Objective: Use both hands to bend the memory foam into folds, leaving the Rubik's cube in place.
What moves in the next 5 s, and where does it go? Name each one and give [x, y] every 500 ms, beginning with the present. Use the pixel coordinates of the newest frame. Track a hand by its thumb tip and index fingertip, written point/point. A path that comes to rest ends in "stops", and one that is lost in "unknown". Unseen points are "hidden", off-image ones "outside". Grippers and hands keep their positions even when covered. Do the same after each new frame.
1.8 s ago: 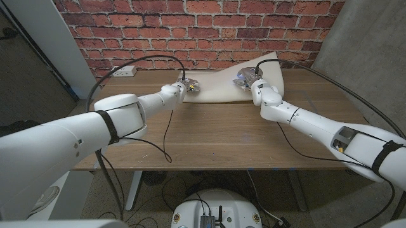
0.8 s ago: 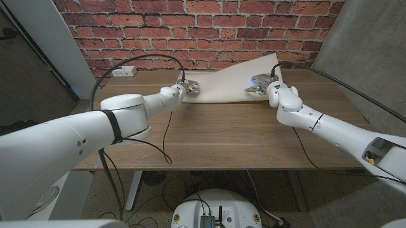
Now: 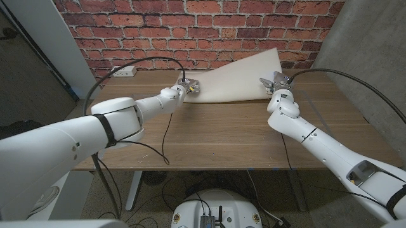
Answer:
left robot hand: [197, 91]/[200, 85] [197, 91]/[200, 84] [197, 90]/[200, 84] [197, 90]/[199, 84] [197, 90]/[199, 84] [196, 91]/[198, 85] [197, 91]/[199, 84] [199, 92]/[200, 85] [202, 94]/[203, 86] [207, 96]/[210, 88] [210, 99]/[212, 90]
right robot hand: [260, 79]/[275, 73] [268, 77]/[285, 78] [272, 78]/[287, 82] [272, 77]/[286, 83] [272, 77]/[286, 85] [266, 82]/[283, 84] [265, 88]/[279, 83] [268, 85]/[281, 78] [272, 81]/[282, 72] [275, 77]/[282, 65] [276, 72]/[283, 60]

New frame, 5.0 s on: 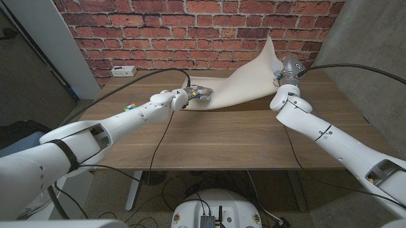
white memory foam sheet: [239, 84] [239, 84] [239, 84] [240, 84] [236, 84] [232, 84] [227, 86] [223, 87] [219, 88] stops
right robot hand: [276, 72]/[283, 60] [277, 65]/[282, 52] [275, 59]/[278, 46] [272, 54]/[274, 41] [260, 52]/[262, 39] [247, 53]/[251, 40] [239, 59]/[243, 46] [233, 66]/[240, 53] [227, 72]/[237, 60] [223, 72]/[234, 62] [217, 74]/[228, 65]

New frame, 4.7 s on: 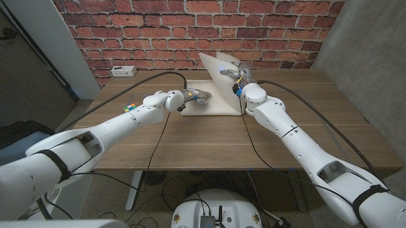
white memory foam sheet: [218, 89] [215, 89] [213, 90] [211, 91] [209, 92] [208, 92] [208, 92] [205, 92] [200, 92] [196, 93] [196, 93]
left robot hand: [207, 103]/[211, 95] [207, 103]/[209, 95] [206, 103]/[207, 95] [205, 103]/[206, 96] [201, 103]/[201, 95] [193, 97]/[194, 89] [184, 90]/[186, 82] [178, 82]/[180, 75] [176, 73]/[176, 66] [181, 69]/[177, 66] [183, 76]/[177, 75]
right robot hand: [221, 72]/[232, 63] [214, 76]/[225, 67] [207, 79]/[219, 71] [200, 83]/[212, 75] [199, 86]/[211, 77] [198, 88]/[209, 79] [197, 90]/[207, 81] [194, 94]/[201, 83] [186, 98]/[188, 88] [177, 102]/[179, 92] [175, 104]/[178, 93]

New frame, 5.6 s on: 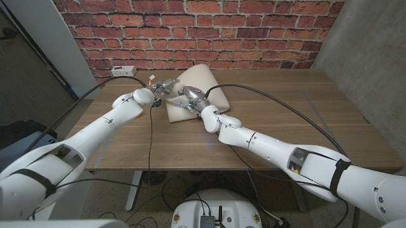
left robot hand: [179, 80]/[175, 83] [180, 85]/[180, 84] [182, 91]/[183, 87] [182, 93]/[183, 89] [182, 94]/[183, 89] [181, 94]/[183, 90] [181, 94]/[183, 90] [181, 94]/[183, 90] [181, 94]/[183, 90] [180, 94]/[183, 89] [180, 91]/[181, 86]
right robot hand: [174, 103]/[178, 92] [174, 103]/[179, 92] [177, 104]/[179, 92] [179, 101]/[183, 91] [180, 97]/[188, 90] [187, 90]/[193, 84] [196, 81]/[199, 76] [198, 81]/[200, 74] [193, 93]/[196, 81] [194, 101]/[197, 90] [195, 104]/[196, 94]

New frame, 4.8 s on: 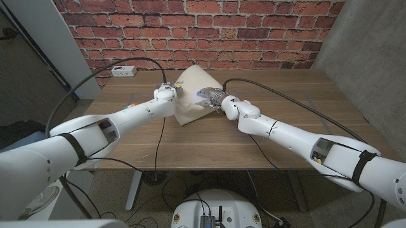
white memory foam sheet: [194, 95] [194, 95] [194, 95] [193, 95] [193, 95] [193, 94] [194, 90] [194, 87] [195, 83] [194, 72] [206, 77]
left robot hand: [180, 93]/[182, 88] [180, 87]/[178, 82] [178, 77]/[173, 72] [174, 67]/[167, 62] [165, 64]/[157, 59] [159, 65]/[153, 60] [157, 66]/[153, 60] [155, 67]/[151, 61] [152, 68]/[147, 61] [148, 68]/[144, 62] [145, 71]/[141, 66]
right robot hand: [195, 104]/[197, 94] [195, 104]/[196, 94] [195, 104]/[196, 94] [195, 104]/[196, 94] [192, 100]/[197, 93] [195, 90]/[195, 86] [206, 77]/[202, 72] [221, 68]/[217, 59] [239, 64]/[234, 52] [255, 67]/[250, 52] [273, 68]/[269, 53]

